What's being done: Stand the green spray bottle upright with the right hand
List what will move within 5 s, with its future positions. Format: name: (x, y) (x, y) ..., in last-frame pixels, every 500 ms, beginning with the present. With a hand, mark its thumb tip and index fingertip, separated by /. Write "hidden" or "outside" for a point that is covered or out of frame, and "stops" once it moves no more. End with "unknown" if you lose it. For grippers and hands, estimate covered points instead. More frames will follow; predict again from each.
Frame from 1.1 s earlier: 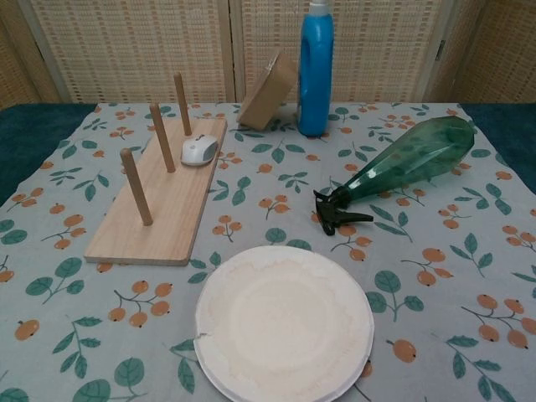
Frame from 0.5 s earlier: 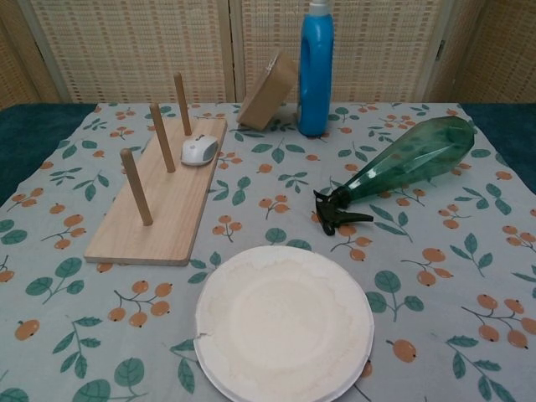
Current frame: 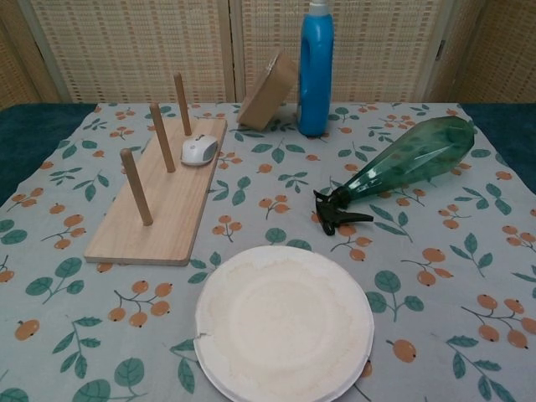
green spray bottle: (402, 167) (402, 167) (402, 167) (402, 167) (402, 167) (402, 168) (396, 166) (390, 148) (384, 97) (373, 78) (374, 95)
right robot hand: outside (429, 167)/(389, 124) (409, 182)/(366, 147) (398, 193)/(355, 161) (384, 199)/(343, 167) (377, 201)/(355, 176) (370, 196)/(353, 173) (356, 168)/(347, 139) (348, 102)/(352, 70) (356, 53)/(370, 28) (369, 59)/(383, 39)

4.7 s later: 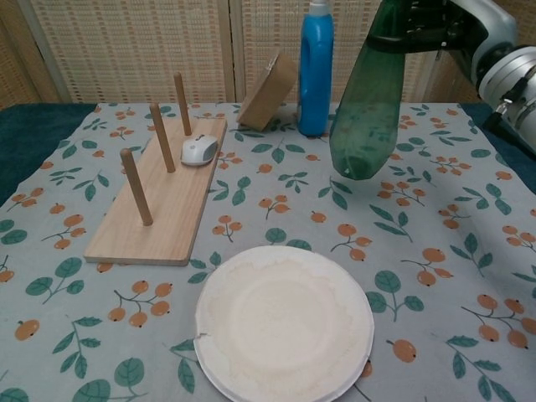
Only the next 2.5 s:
green spray bottle: (373, 80) (375, 106) (372, 110) (375, 110) stops
right robot hand: (368, 40)/(383, 21) (369, 72)/(383, 50) (364, 78)/(378, 55) (366, 83)/(379, 57) (367, 105)/(367, 75) (396, 128)/(389, 71)

